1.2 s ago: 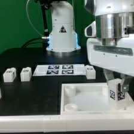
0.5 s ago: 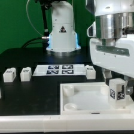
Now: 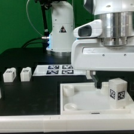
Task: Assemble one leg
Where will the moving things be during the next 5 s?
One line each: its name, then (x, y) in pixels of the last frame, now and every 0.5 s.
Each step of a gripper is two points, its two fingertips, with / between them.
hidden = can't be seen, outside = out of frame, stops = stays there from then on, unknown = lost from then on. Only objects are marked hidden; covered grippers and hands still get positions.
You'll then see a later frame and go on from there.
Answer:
gripper: (104, 87)/(132, 90) (102, 90)/(128, 86) (103, 89)/(129, 86) (108, 88)/(124, 86) (109, 87)/(122, 87) (112, 85)/(123, 87) (114, 85)/(120, 88) (109, 84)/(127, 90) (110, 86)/outside (105, 88)/(132, 86) (111, 88)/(125, 87)

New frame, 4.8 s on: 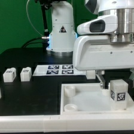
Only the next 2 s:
white table leg with tags: (119, 95) (119, 95) (115, 95) (105, 94) (99, 94)
white square tabletop: (95, 100) (95, 100) (93, 100) (86, 97) (83, 96)
gripper: (107, 88)/(129, 86) (112, 88)/(124, 87) (112, 87)/(126, 87) (100, 85)/(111, 88) (93, 84)/(107, 89)

